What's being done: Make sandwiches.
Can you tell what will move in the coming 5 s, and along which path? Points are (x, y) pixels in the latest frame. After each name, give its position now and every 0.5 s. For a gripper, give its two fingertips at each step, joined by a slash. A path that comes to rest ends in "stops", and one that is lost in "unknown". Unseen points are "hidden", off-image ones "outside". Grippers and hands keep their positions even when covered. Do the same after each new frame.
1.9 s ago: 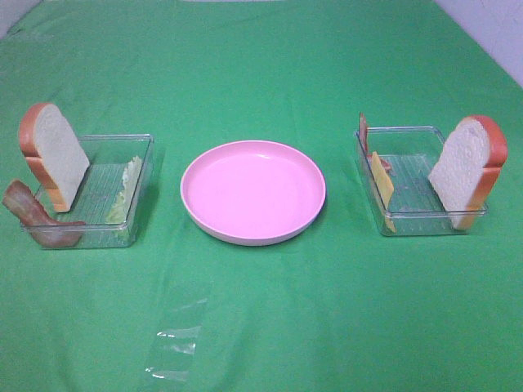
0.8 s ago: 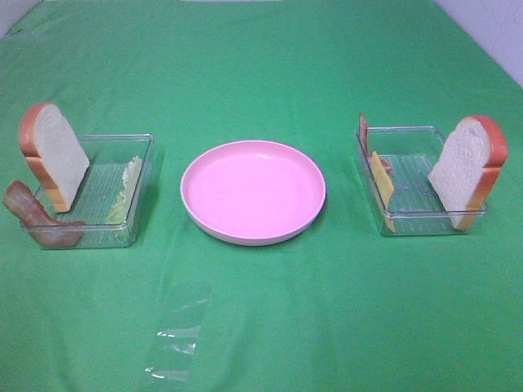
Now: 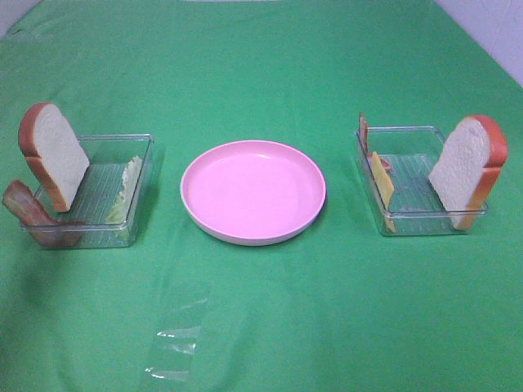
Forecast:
white bread slice: (54, 157) (54, 157) (54, 157) (54, 156) (54, 152) (53, 149) (39, 93) (79, 53) (160, 85) (241, 122) (264, 155)
left gripper: outside (0, 111)/(75, 120) (13, 140)/(81, 146) (24, 146)/(73, 151) (30, 143)/(66, 147) (36, 140)/(58, 143) (19, 84)/(35, 84) (60, 42)/(75, 38) (143, 79)/(157, 73) (227, 120)/(240, 115) (251, 152)/(264, 145)

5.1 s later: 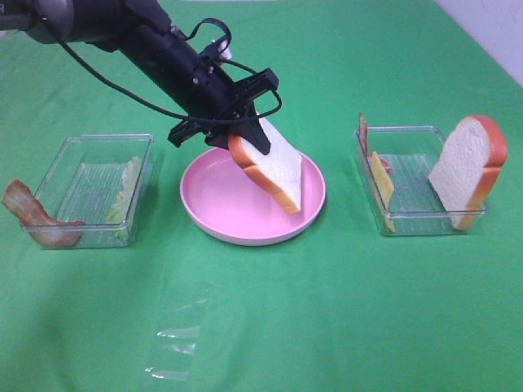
white bread slice: (266, 163) (266, 175) (261, 187) (248, 199) stops
pale green lettuce leaf: (125, 195) (125, 195) (125, 195) (125, 195) (125, 195) (125, 195) (125, 195) (125, 195) (125, 194) (127, 179) (178, 140)
left gripper: (254, 160)/(267, 154) (255, 171)/(268, 165) (230, 163)/(260, 158) (168, 131)/(237, 128) (85, 154)/(166, 166) (88, 171)/(159, 182) (103, 187)/(162, 195) (114, 189)/(155, 194) (124, 185)/(144, 189) (128, 169)/(134, 171) (172, 131)/(177, 131)

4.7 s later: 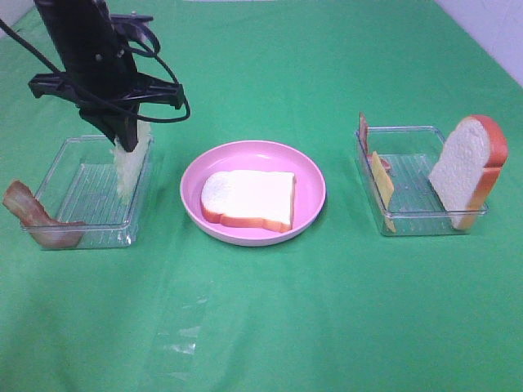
pale green lettuce leaf: (131, 159) (218, 127) (277, 155) (269, 164) (260, 174) (252, 180) (245, 186) (242, 192) stops
left gripper: (126, 149)/(131, 151) (210, 119)/(216, 119) (270, 149)/(275, 148) (258, 158)/(263, 157) (245, 167)/(250, 166) (235, 172)/(239, 171) (210, 171)/(241, 172) (151, 154)/(216, 162) (51, 129)/(128, 141) (0, 140)/(31, 146) (0, 182)/(35, 186)

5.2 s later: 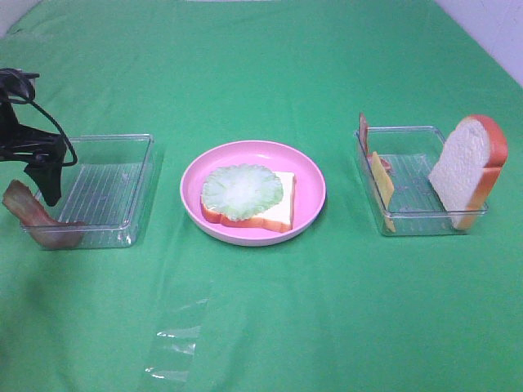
bacon strip: (40, 219) (40, 219) (40, 219) (40, 219) (68, 176) (163, 103) (261, 113) (289, 144) (281, 160) (259, 169) (253, 176)
left gripper: (0, 202)/(52, 206) (0, 210)/(52, 213) (0, 211)/(43, 213) (20, 210)/(26, 212) (48, 165)/(54, 166) (147, 92)/(153, 92) (250, 107)/(256, 106) (283, 139)/(289, 138) (278, 156)/(284, 155) (242, 159)/(248, 160) (223, 161)/(247, 165)

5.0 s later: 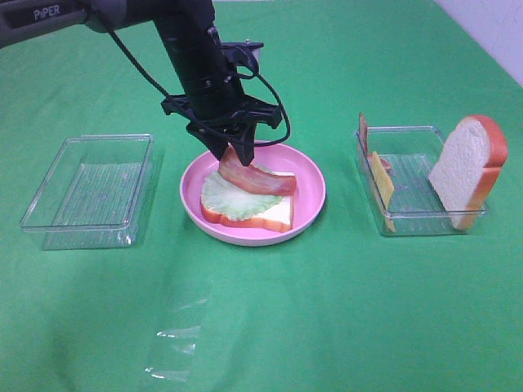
left gripper: (223, 161)/(247, 165) (147, 126)/(186, 129) (71, 90)/(125, 93) (0, 57)/(69, 59) outside outside outside outside outside outside outside

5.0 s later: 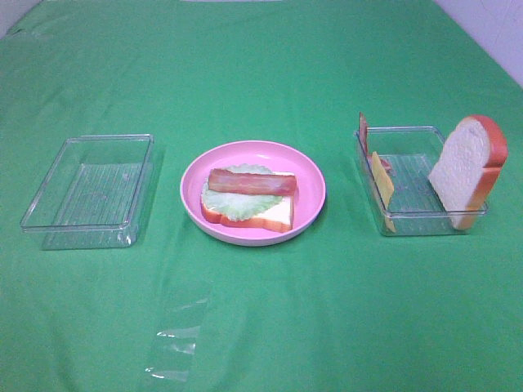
bacon strip: (369, 146) (369, 146) (369, 146) (369, 146) (369, 146) (369, 146) (371, 147) (372, 148) (374, 143) (358, 107) (277, 83)
right gripper: outside outside (374, 76)/(445, 91) (353, 88)/(421, 102) (341, 110)/(405, 124) (341, 125)/(395, 137) (350, 132)/(386, 140) (362, 136)/(375, 140) (370, 136)/(375, 138) (366, 91)/(371, 94) (290, 66)/(294, 71)

